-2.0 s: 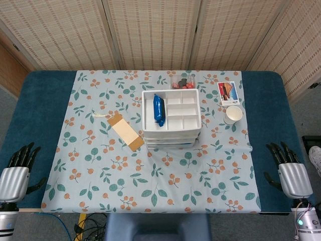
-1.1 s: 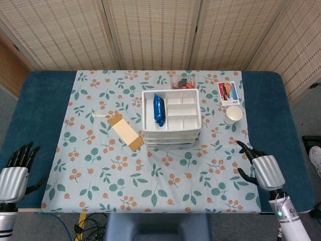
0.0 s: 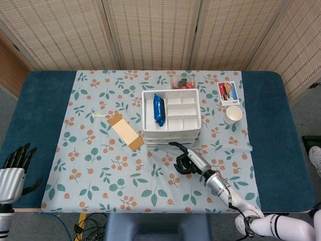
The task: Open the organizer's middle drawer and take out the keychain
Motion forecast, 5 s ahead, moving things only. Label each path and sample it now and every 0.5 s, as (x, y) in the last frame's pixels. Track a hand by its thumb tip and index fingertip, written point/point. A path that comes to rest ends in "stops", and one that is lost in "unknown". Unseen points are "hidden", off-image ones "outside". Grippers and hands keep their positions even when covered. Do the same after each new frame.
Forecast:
clear plastic drawer: (171, 128) (171, 128) (171, 128) (170, 128) (170, 132) (171, 138) (172, 139) (172, 139) (172, 139) (172, 144) (172, 149)
silver beaded keychain: hidden hidden hidden hidden hidden (165, 137) (165, 136) (165, 137) (166, 138) (166, 145) (166, 150)
left robot hand: (42, 179)/(37, 148) (41, 179)/(36, 148) (42, 179)/(36, 148) (41, 179)/(36, 148) (42, 179)/(37, 148) (44, 179)/(39, 149) (47, 179)/(42, 148) (49, 179)/(44, 149) (49, 179)/(44, 148) (49, 178)/(46, 148) (50, 178)/(47, 148)
right robot hand: (175, 165)/(169, 144) (168, 159)/(163, 138) (168, 158)/(163, 138) (167, 158)/(161, 139) (167, 162)/(161, 144) (173, 170)/(165, 152) (186, 175)/(176, 157) (194, 162)/(185, 143) (194, 160)/(185, 141) (195, 169)/(186, 154) (196, 172)/(185, 156)

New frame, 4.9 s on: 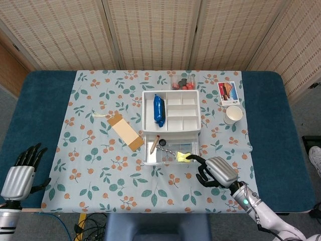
left robot hand: (51, 178)/(47, 148) (50, 178)/(46, 148) (47, 180)/(43, 149) (45, 180)/(40, 150) (45, 180)/(41, 150) (47, 180)/(43, 149) stops
right robot hand: (197, 174)/(186, 158) (193, 161)/(180, 147) (173, 152)/(161, 145) (161, 152)/(153, 148) (162, 151)/(155, 146) (162, 150)/(155, 144) (163, 149)/(157, 142) (164, 149)/(158, 143) (164, 151)/(159, 145) (165, 151)/(161, 146) (166, 151)/(162, 146)

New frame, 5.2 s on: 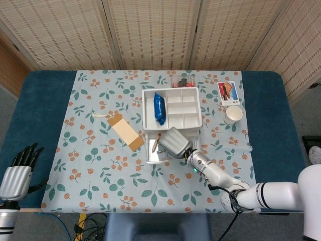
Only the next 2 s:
silver beaded keychain: (166, 151) (166, 146) (213, 140) (217, 156) (206, 166)
right robot hand: (166, 151)/(162, 146) (169, 147)/(162, 142) (217, 142)/(215, 138) (220, 158)/(218, 154) (208, 168)/(206, 164)

